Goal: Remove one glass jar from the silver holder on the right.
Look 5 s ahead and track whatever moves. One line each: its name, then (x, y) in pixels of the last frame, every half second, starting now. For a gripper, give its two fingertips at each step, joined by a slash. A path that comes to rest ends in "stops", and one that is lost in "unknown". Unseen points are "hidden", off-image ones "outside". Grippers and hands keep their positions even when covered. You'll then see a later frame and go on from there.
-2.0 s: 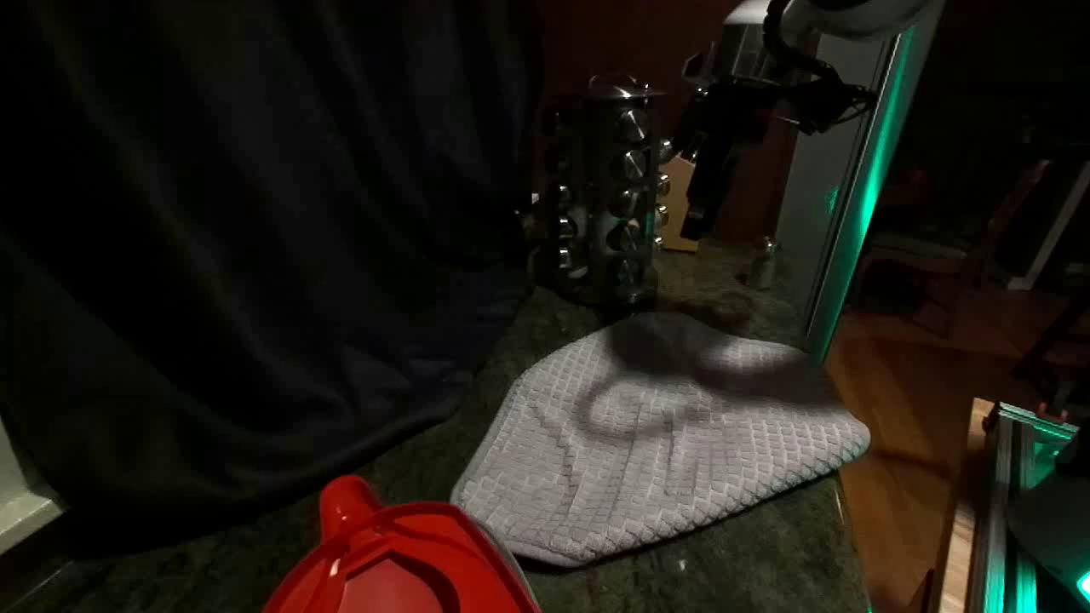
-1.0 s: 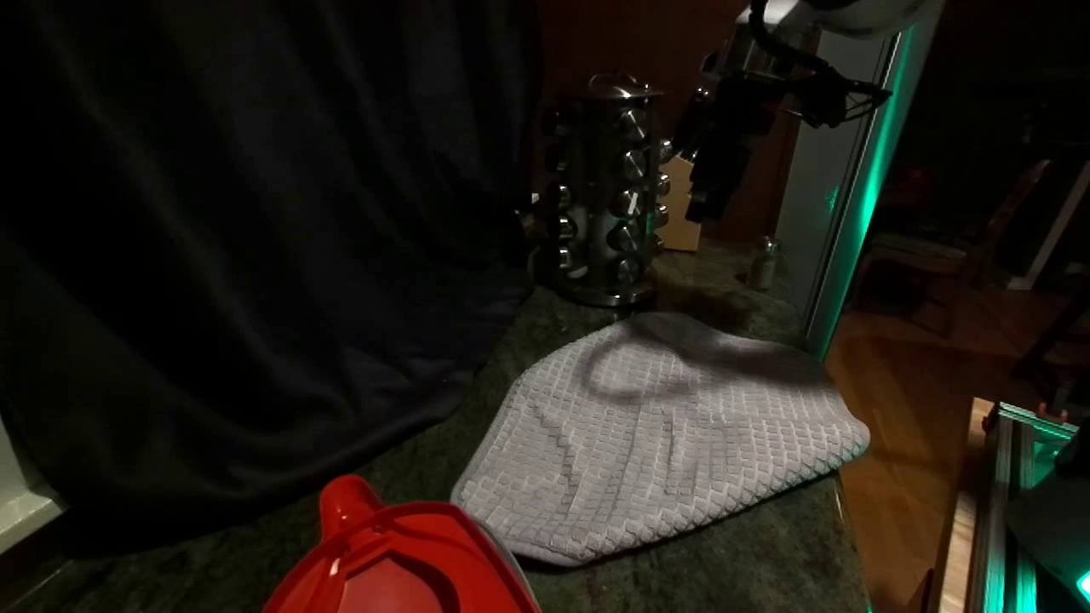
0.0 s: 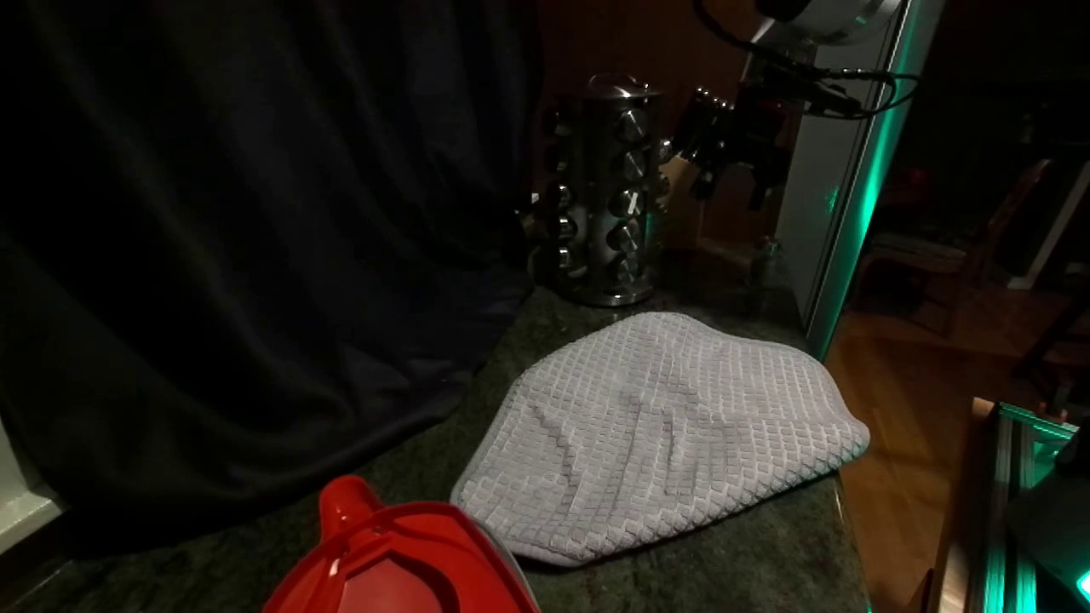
black robot gripper: (700, 198)/(754, 208) (702, 211)/(757, 223) (699, 221)/(752, 233) (686, 225)/(738, 238) (674, 229)/(724, 243) (664, 233)/(712, 248) (658, 238)/(702, 254) (653, 239)/(690, 259) (648, 237)/(676, 262) (647, 235)/(664, 255) (651, 237)/(661, 249)

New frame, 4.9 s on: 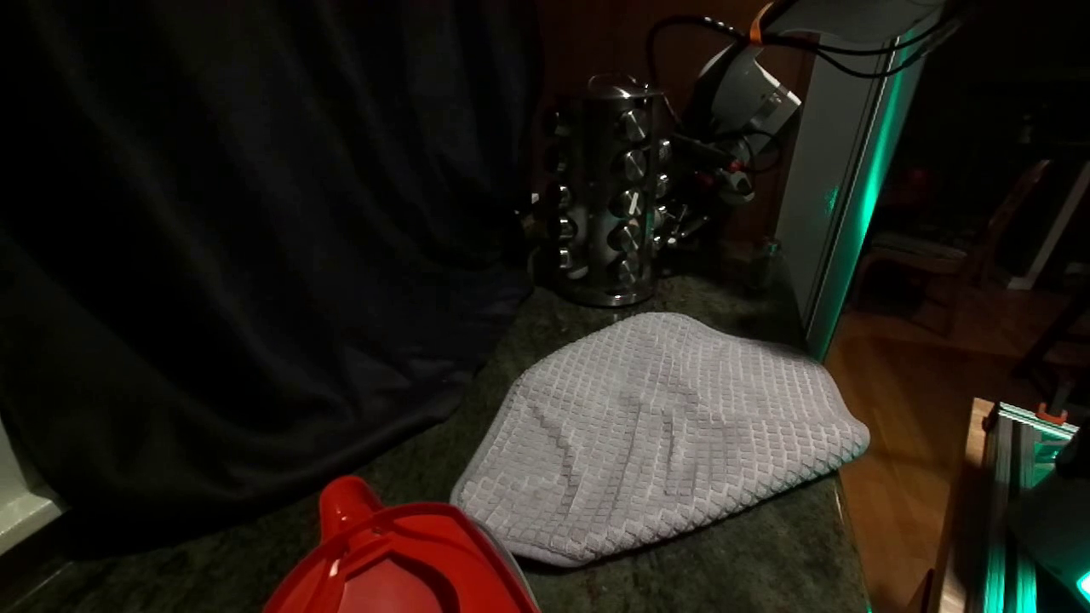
black robot gripper: (651, 237)/(661, 249) (651, 237)/(661, 249) (652, 237)/(662, 249) (657, 236)/(667, 248) (660, 235)/(670, 247) (664, 234)/(674, 246) (668, 231)/(679, 244) (671, 229)/(681, 242) stops

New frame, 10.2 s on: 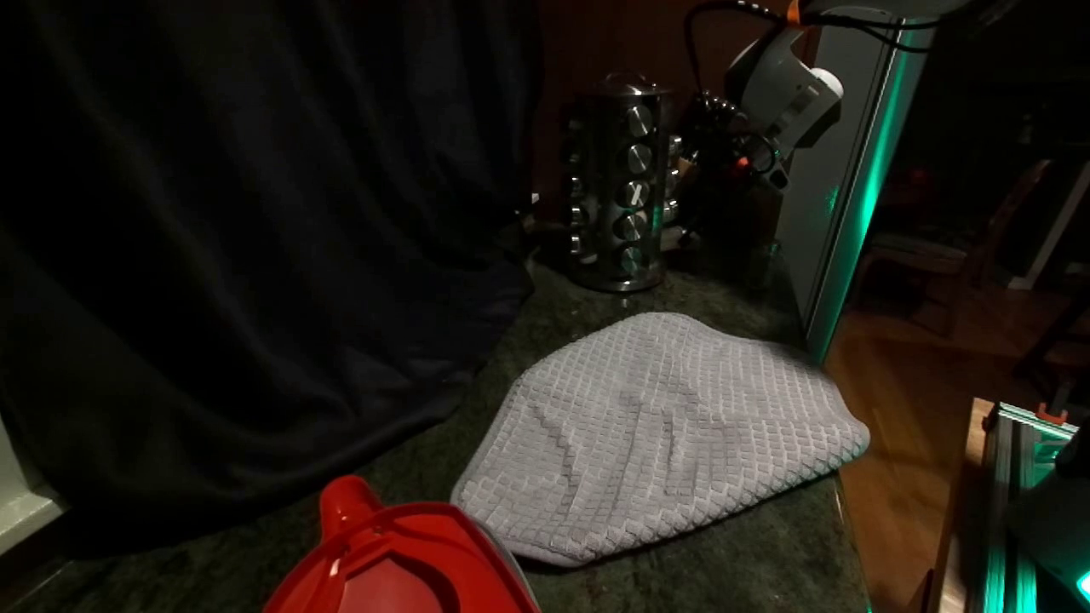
glass spice jar: (676, 238) (677, 239) (678, 241) (677, 242) (675, 243) (676, 243) (679, 243) (682, 241) (688, 238) (697, 235) (706, 232)
black robot gripper: (685, 232)/(695, 245) (686, 232)/(696, 245) (686, 233)/(697, 246) (685, 233)/(695, 247) (681, 234)/(691, 248) (681, 235)/(691, 249) (683, 234)/(695, 248) (684, 232)/(698, 245) (687, 230)/(703, 241) (694, 227)/(711, 238) (701, 224)/(720, 234)

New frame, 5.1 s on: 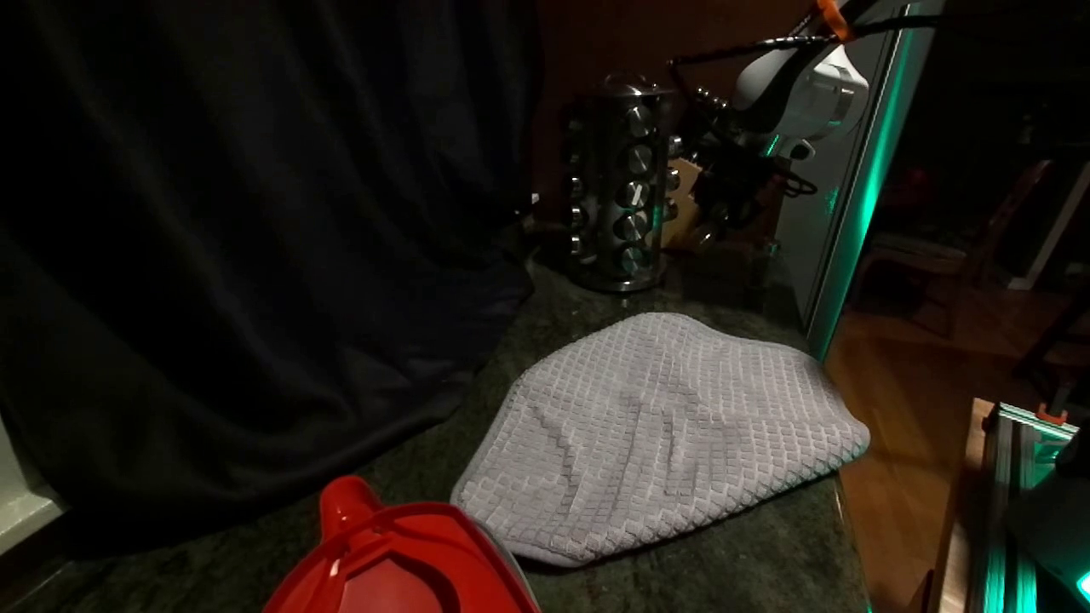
glass spice jar: (708, 232) (706, 229) (708, 233) (710, 241) (709, 248) (708, 256) (707, 264) stops
black robot gripper: (703, 223)/(722, 233) (700, 218)/(721, 228) (701, 221)/(723, 231) (701, 229)/(723, 237) (699, 236)/(721, 244) (698, 244)/(720, 251) (697, 253)/(719, 259) (686, 254)/(726, 264) (676, 251)/(732, 264) (675, 242)/(731, 253) (673, 233)/(730, 243)

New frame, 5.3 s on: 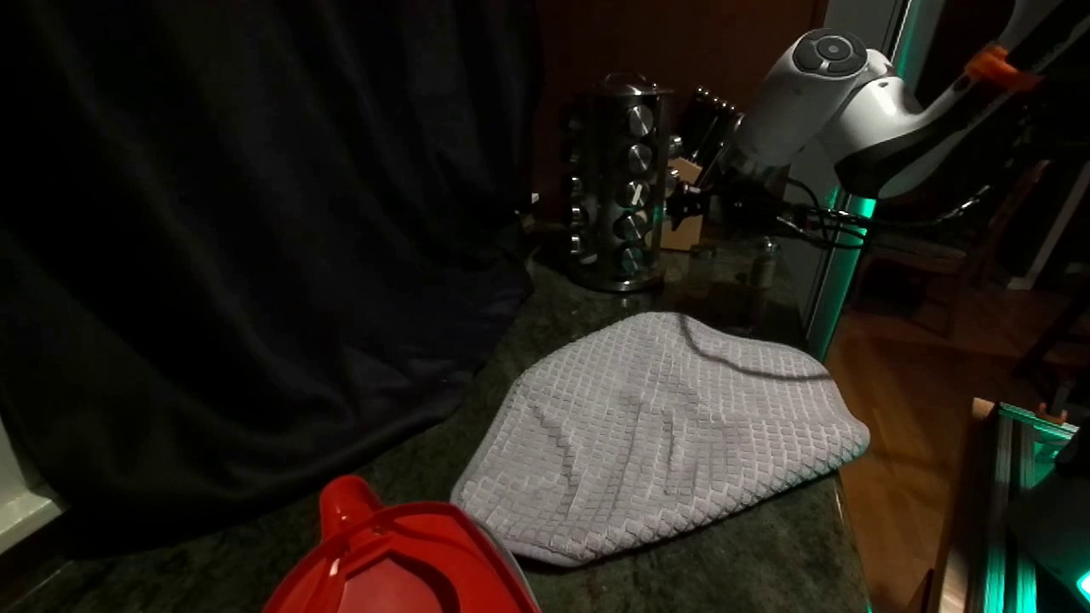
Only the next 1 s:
black robot gripper: (673, 228)/(729, 237) (683, 215)/(742, 215) (693, 203)/(754, 193)

